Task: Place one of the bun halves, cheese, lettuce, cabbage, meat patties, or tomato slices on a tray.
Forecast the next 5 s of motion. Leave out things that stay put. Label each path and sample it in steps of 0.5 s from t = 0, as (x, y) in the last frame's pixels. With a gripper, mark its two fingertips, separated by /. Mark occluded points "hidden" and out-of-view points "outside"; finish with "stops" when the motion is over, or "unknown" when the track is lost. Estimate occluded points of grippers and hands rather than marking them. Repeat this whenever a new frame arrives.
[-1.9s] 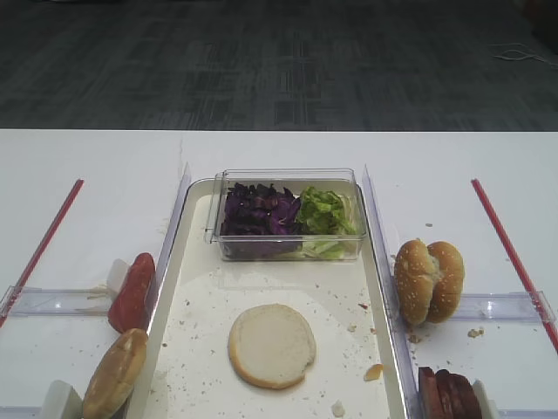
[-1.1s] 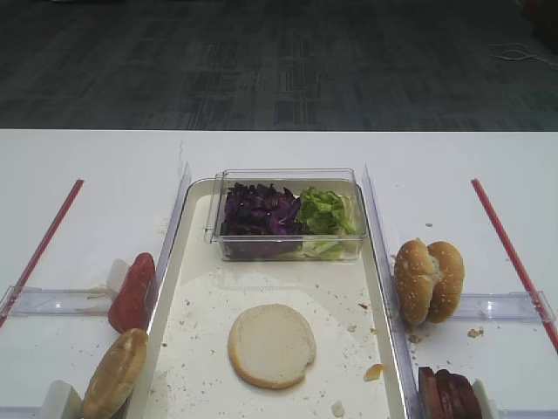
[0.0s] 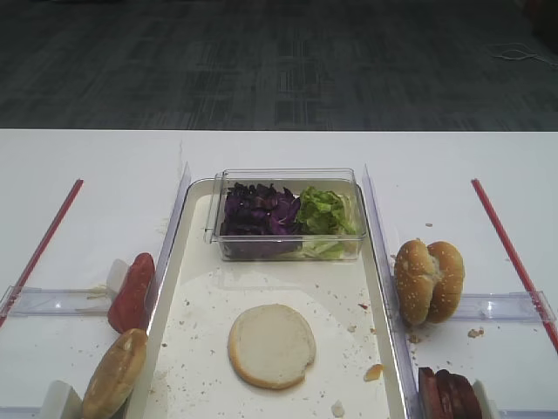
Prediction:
green lettuce leaf: (322, 210) (322, 210) (322, 210) (322, 210) (322, 210) (322, 210) (322, 210) (322, 210) (322, 212) (323, 212) (320, 184)
robot's right gripper: outside outside outside (507, 202)/outside (479, 191)/(532, 193) (362, 192)/(410, 185) (289, 190)/(337, 176) (303, 220)/(340, 207) (313, 223)/(335, 215) (326, 221)/(330, 219) (319, 162)/(323, 161)

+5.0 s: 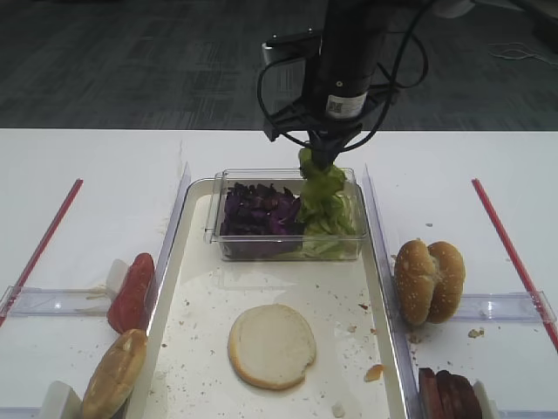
green lettuce leaf: (320, 184) (315, 193) (344, 215) (341, 249) (298, 285) (265, 317) (268, 335) (273, 345) (282, 342) stops
robot's right gripper: (319, 162)/(323, 161) (317, 170)/(321, 168) (349, 194)/(353, 192) (376, 215)/(381, 213) (295, 255)/(299, 252) (261, 300)/(266, 296) (263, 335)/(267, 331) (267, 346)/(277, 337) (245, 366)/(295, 317) (237, 330)/(290, 282) (232, 291)/(291, 243)

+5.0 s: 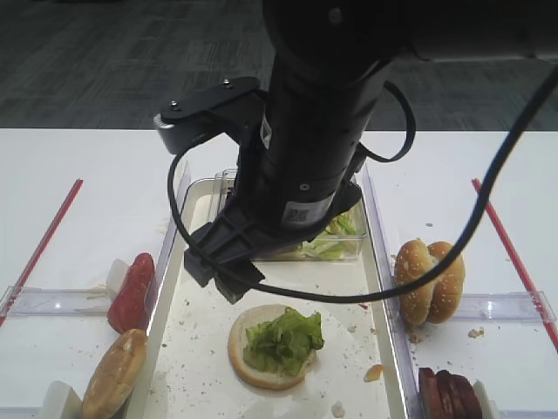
robot's right gripper: (233, 290)/(292, 242) (393, 182)/(452, 168) (505, 164)/outside (509, 174)/outside (549, 265)/outside outside outside outside outside stops

